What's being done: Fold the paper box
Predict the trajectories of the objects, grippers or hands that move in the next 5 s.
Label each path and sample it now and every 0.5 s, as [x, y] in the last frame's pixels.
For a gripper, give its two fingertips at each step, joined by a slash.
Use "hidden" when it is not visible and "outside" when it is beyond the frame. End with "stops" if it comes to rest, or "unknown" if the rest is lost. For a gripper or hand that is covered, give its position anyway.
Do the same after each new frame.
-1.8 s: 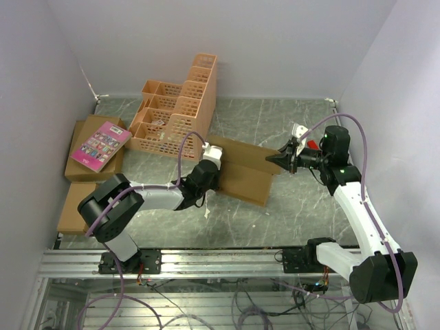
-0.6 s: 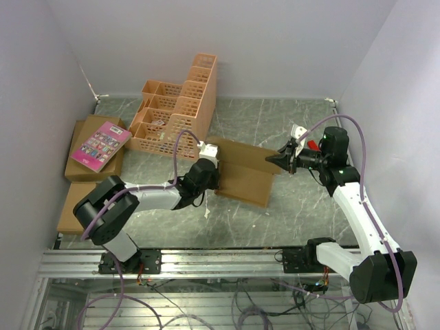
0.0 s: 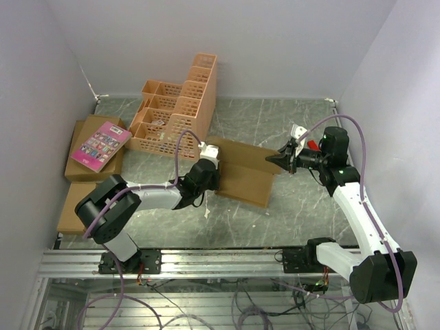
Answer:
brown cardboard box: [243, 171] [244, 174] [245, 177] [246, 181] [246, 185] [236, 177] [230, 175] [234, 182] [239, 186] stops
red block: [313, 148] hidden hidden hidden hidden [313, 148] [313, 148] [313, 148] [313, 148] [296, 162] [263, 189]
robot's left gripper: [216, 175]/[219, 176] [215, 177]/[219, 178] [187, 159]/[202, 166] [204, 155]/[211, 166] [218, 167]/[218, 167] [207, 165]/[207, 165] [200, 167]/[200, 167] [210, 173]/[210, 173] [215, 173]/[215, 173] stops
robot's right gripper: [266, 157]/[266, 157] [266, 158]/[266, 157] [266, 156]/[266, 155] [266, 161]/[266, 160] [265, 163]/[265, 162] [286, 157]/[293, 140] [310, 157]/[325, 150] [312, 158]/[327, 152] [311, 155]/[319, 152] [309, 159]/[314, 157] [262, 193]/[262, 186]

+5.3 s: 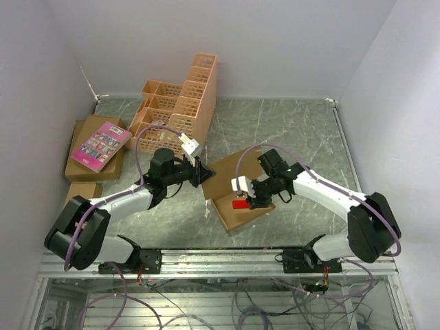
brown cardboard box: [240, 187] [240, 187] [240, 186] [241, 185] [242, 183] [242, 181] [243, 180] [243, 179] [243, 179] [245, 179] [248, 174]
red block: [244, 204] [240, 205] [241, 204] [241, 203] [241, 201] [241, 198] [240, 197] [240, 197] [240, 197] [242, 197] [243, 194]
robot's left gripper: [215, 173]/[215, 173] [216, 173]/[217, 173] [218, 171]/[218, 171] [219, 168]/[219, 168] [221, 166]/[221, 166] [222, 164]/[222, 164] [217, 157]/[225, 164] [196, 164]/[206, 169] [206, 164]/[212, 167] [216, 169]/[216, 169] [221, 152]/[221, 152]
robot's right gripper: [250, 207]/[248, 200] [246, 210]/[243, 197] [267, 181]/[273, 161] [268, 161]/[273, 146] [264, 163]/[267, 154] [265, 159]/[265, 159] [270, 160]/[270, 160] [269, 160]/[270, 160] [269, 160]/[270, 160] [270, 160]/[270, 159] [274, 152]/[274, 152]

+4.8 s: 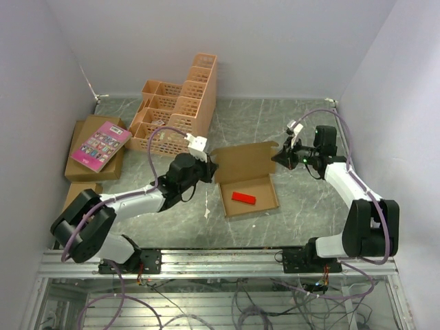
brown cardboard box: [246, 179] [250, 169] [252, 160] [251, 160] [250, 163] [250, 164] [250, 161] [248, 164] [248, 167] [247, 169] [246, 171]
red block: [243, 198] [243, 189] [243, 181] [240, 178] [239, 180] [240, 182] [239, 179] [235, 181] stops
robot's left gripper: [218, 165]/[218, 165] [224, 148]/[224, 148] [226, 144]/[226, 144] [228, 141]/[228, 141] [227, 147]/[227, 147] [226, 149]/[226, 149] [226, 145]/[226, 145] [224, 147]/[224, 147] [223, 151]/[223, 151] [223, 153]/[223, 153] [223, 155]/[223, 155]
robot's right gripper: [271, 158]/[272, 158] [275, 152]/[276, 151] [276, 143]/[277, 143] [276, 146]/[277, 146] [275, 151]/[276, 151] [274, 150]/[275, 150] [272, 146]/[273, 146] [271, 151]/[272, 151] [270, 155]/[271, 155] [269, 158]/[271, 158] [268, 159]/[270, 159]

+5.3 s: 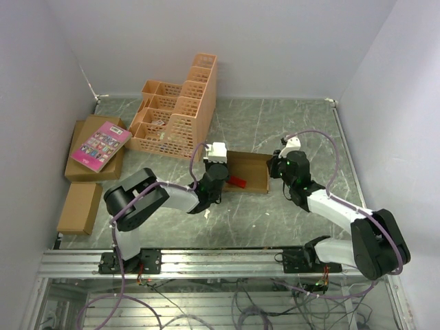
brown cardboard box: [246, 172] [245, 177] [245, 176] [245, 177] [246, 178] [247, 179] stops
robot's left gripper: [222, 157]/[222, 157] [221, 161]/[221, 161] [220, 163]/[220, 163] [222, 164]/[222, 164] [223, 165]/[223, 165] [224, 166]/[224, 166] [224, 167]/[224, 167] [225, 167]/[225, 167] [225, 167]/[225, 167] [224, 170]/[227, 171] [219, 178]/[223, 180]
robot's right gripper: [267, 162]/[269, 162] [266, 167]/[269, 167] [264, 168]/[266, 167] [261, 176]/[265, 176] [259, 180]/[266, 177] [253, 193]/[256, 186] [257, 184]/[261, 167] [256, 175]/[260, 162] [256, 168]/[256, 167] [257, 169]/[257, 168] [256, 177]/[256, 176]

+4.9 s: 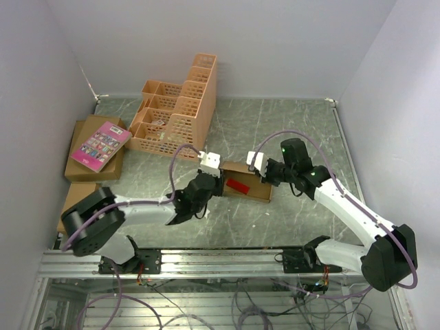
robot's left gripper: [221, 175]/[225, 176] [213, 176]/[223, 181] [221, 185]/[228, 188] [224, 189]/[231, 192] [225, 190]/[232, 193] [225, 190]/[232, 193] [225, 190]/[232, 193] [222, 182]/[232, 185] [207, 184]/[219, 184] [211, 184]/[223, 183] [215, 188]/[227, 186]
robot's right gripper: [256, 175]/[257, 174] [256, 186]/[256, 186] [257, 197]/[257, 196] [257, 200]/[257, 199] [259, 213]/[258, 203] [261, 199]/[261, 198] [264, 201]/[264, 200] [272, 184]/[277, 176] [274, 182]/[280, 182] [276, 183]/[278, 184] [277, 183]/[278, 184]

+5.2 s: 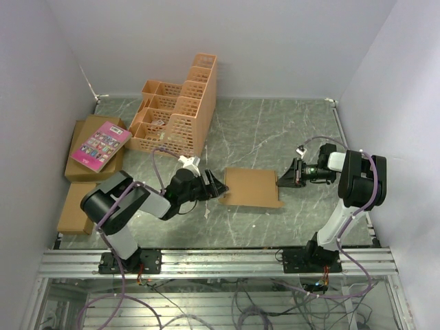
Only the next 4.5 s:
brown cardboard box: [252, 188] [253, 187] [255, 186] [257, 185] [264, 177] [262, 172] stops
robot's left gripper: [215, 190]/[228, 188] [224, 191]/[235, 188] [232, 188]/[236, 186] [234, 183]/[238, 182] [238, 178]/[242, 175] [238, 173]/[243, 167] [241, 172]/[245, 167] [241, 172]/[245, 166] [242, 174]/[248, 164] [233, 172]/[243, 154]
robot's right gripper: [277, 184]/[278, 185] [279, 184]/[280, 185] [279, 184]/[281, 185] [289, 172]/[294, 173] [283, 177]/[292, 153] [268, 190]/[272, 164] [261, 192]/[267, 171] [263, 182]/[266, 173] stops

